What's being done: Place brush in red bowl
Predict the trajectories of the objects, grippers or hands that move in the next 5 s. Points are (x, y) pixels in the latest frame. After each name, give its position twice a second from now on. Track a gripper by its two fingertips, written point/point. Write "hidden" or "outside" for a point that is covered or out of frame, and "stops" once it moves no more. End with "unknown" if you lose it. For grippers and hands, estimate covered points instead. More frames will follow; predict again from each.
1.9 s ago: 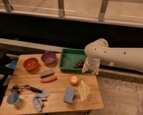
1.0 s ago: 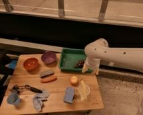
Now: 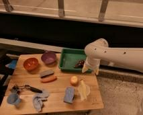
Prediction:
robot's right gripper: (84, 71)/(98, 73) (80, 67)/(94, 68) (66, 62)/(79, 60) (67, 62)/(79, 61) (57, 63)/(70, 60) (41, 71)/(53, 65) (38, 73)/(50, 66) (30, 77)/(41, 68) (20, 87)/(30, 77) (19, 89)/(29, 78) (21, 90)/(30, 79)

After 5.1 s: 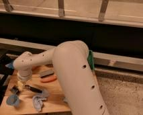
black-handled brush: (26, 89) (26, 89) (26, 89) (25, 90) (22, 92) (23, 87) (32, 79) (38, 72) (37, 66) (35, 65) (34, 66)
blue-grey cloth: (40, 100) (40, 100) (40, 100) (37, 102) (33, 107) stops
robot's right gripper: (21, 90)/(31, 80) (20, 93)/(29, 82) (19, 94)/(29, 84) (22, 92)/(27, 87) (23, 90)/(24, 89) (25, 86)/(26, 85) (33, 78)/(34, 77) (42, 70)/(42, 70) (40, 64)/(40, 64) (36, 63)/(37, 63) (33, 66)/(39, 61)

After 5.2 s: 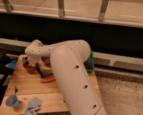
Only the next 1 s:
black-handled brush: (34, 66) (37, 68) (40, 70)
robot's right gripper: (33, 67)/(39, 60) (32, 67)/(39, 60) (35, 65)/(42, 59)

